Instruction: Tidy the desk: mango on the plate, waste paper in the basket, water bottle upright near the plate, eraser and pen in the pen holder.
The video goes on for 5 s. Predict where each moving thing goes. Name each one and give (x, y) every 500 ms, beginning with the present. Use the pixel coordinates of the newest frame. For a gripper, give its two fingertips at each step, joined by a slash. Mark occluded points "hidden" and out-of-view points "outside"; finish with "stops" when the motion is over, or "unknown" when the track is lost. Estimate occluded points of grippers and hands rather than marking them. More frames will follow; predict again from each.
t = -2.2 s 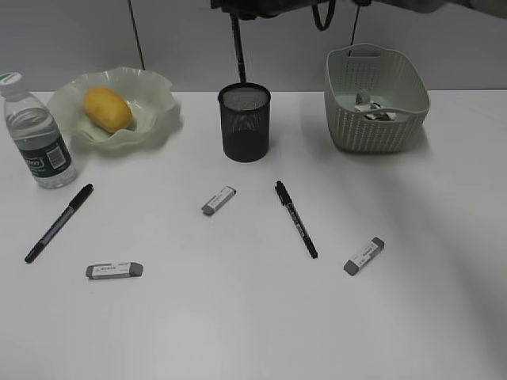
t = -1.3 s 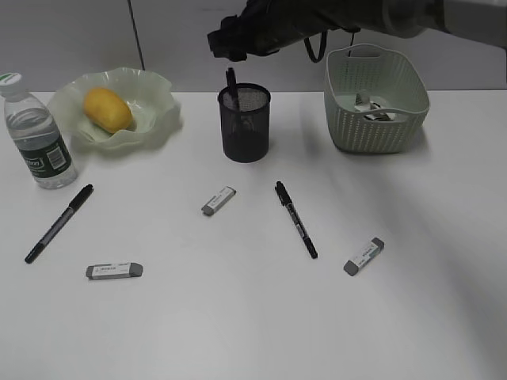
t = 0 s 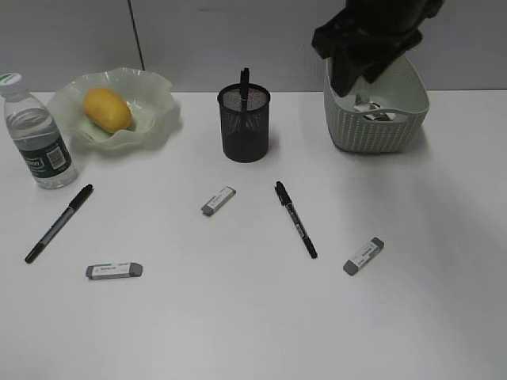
black marker pen: (59, 223) (59, 223) (59, 223) (59, 223) (59, 223) (59, 223) (59, 223) (59, 223) (59, 224) (61, 218) (96, 164)
robot's left gripper: outside outside outside outside outside outside (31, 175)/(61, 185) (53, 189)/(75, 200) (61, 211)/(81, 222) (69, 214)/(74, 216) (104, 147)/(109, 148)
robot's right gripper: (335, 88)/(361, 77) (486, 170)/outside outside stops

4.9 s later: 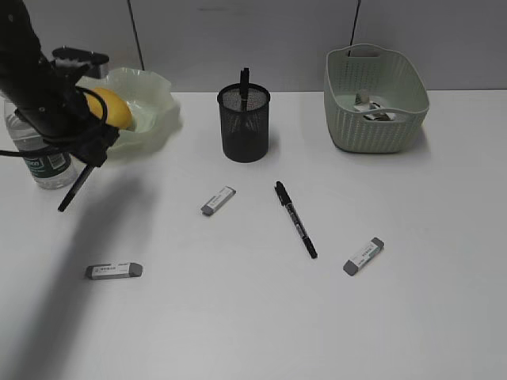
black marker pen: (86, 171) (144, 124) (201, 78) (235, 71) (246, 102) (252, 112) stops
robot's left gripper: (93, 162)/(98, 164) (186, 25)/(192, 25) (230, 14)/(235, 14) (235, 61)/(243, 61) (229, 45)/(255, 46) (193, 70)/(220, 80) (103, 106)/(132, 120) outside/(30, 150) outside outside outside

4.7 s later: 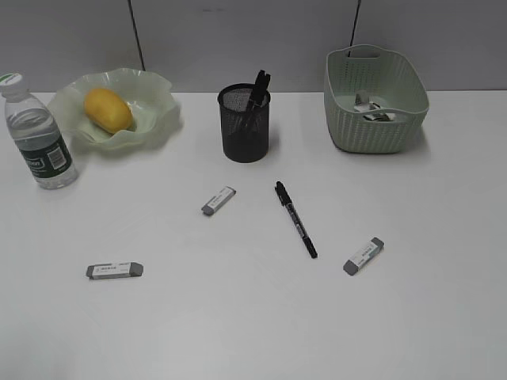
black marker pen: (296, 219) (296, 219) (296, 219) (296, 219) (296, 219) (296, 219) (296, 219) (296, 219) (296, 219) (296, 216) (296, 207)
robot's right gripper: outside outside (498, 230)/outside (337, 162)/(376, 155) (291, 162)/(323, 157) (270, 179)/(300, 172) (274, 191)/(298, 184) (274, 190)/(294, 185) (275, 194)/(293, 189) (278, 197)/(289, 194) (278, 192)/(286, 189)

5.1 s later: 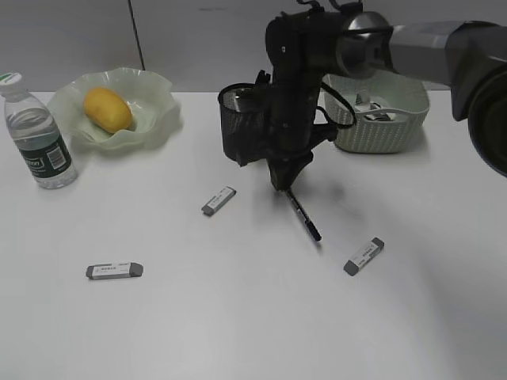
black marker pen: (296, 204) (266, 110) (242, 45) (239, 73) (242, 111) stops
robot's right gripper: (277, 184)/(285, 181) (255, 92)/(264, 90) outside (223, 51)/(231, 49) (221, 70)/(245, 63) (261, 58)/(290, 47) (326, 54)/(360, 38) (460, 199)/(496, 174) outside outside outside

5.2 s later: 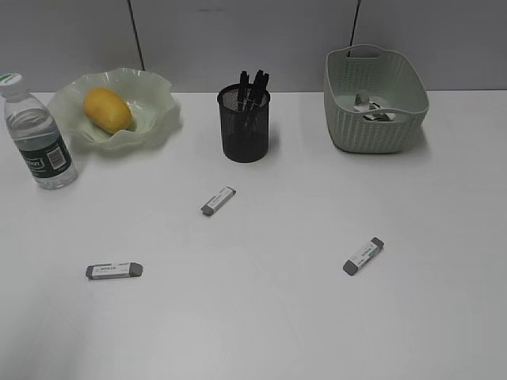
grey and white eraser: (114, 271) (114, 271) (114, 271) (114, 271) (114, 271) (136, 224) (167, 156) (215, 61) (241, 64) (242, 95) (250, 131)
robot's left gripper: outside (4, 162)/(33, 178) (90, 235)/(102, 265) (110, 243)/(118, 271) (110, 251)/(115, 279) (115, 260)/(117, 271) (151, 179)/(155, 188) (210, 40)/(220, 43) (239, 55)/(249, 56) (238, 76)/(253, 78) (243, 60)/(269, 65)

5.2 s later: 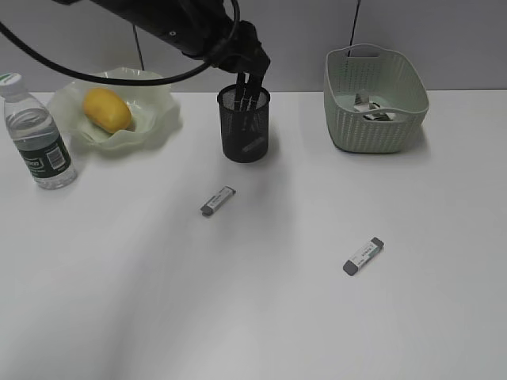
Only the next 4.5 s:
robot's left gripper: (237, 59)/(263, 68) (123, 100)/(151, 113) (33, 170)/(63, 187) outside outside outside stops
robot's right gripper: outside outside outside outside outside outside outside (413, 227)/(456, 225) (358, 257)/(396, 264) (360, 236)/(393, 250)

